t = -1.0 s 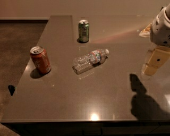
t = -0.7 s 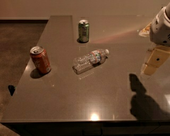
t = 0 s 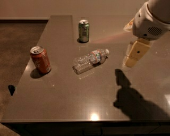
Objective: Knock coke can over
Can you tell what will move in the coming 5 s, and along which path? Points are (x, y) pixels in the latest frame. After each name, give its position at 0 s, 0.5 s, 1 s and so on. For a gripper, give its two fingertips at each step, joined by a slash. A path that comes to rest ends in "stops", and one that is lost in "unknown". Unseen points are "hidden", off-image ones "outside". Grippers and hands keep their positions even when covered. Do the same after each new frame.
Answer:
red coke can: (41, 60) (41, 60) (41, 60) (41, 60) (41, 60) (41, 60) (41, 60) (41, 60) (41, 60) (41, 60) (44, 57)
robot gripper: (126, 69)/(125, 29) (105, 65)/(106, 28) (81, 64)/(84, 30) (55, 63)/(58, 27) (34, 61)/(39, 25) (34, 62)/(40, 31) (40, 65)/(45, 37) (40, 70)/(45, 41) (38, 71)/(42, 44) (35, 66)/(38, 48) (38, 60)/(41, 47)

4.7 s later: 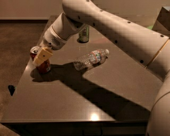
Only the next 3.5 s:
red coke can: (41, 60) (45, 55) (53, 48) (61, 43) (69, 42) (71, 43) (72, 45) (73, 46)
robot gripper: (35, 64)/(38, 50) (40, 59)/(42, 45) (48, 52)/(50, 39) (57, 46)/(58, 34) (65, 47)/(66, 34) (67, 49)/(68, 36) (69, 51)/(69, 38) (70, 53)/(70, 40)

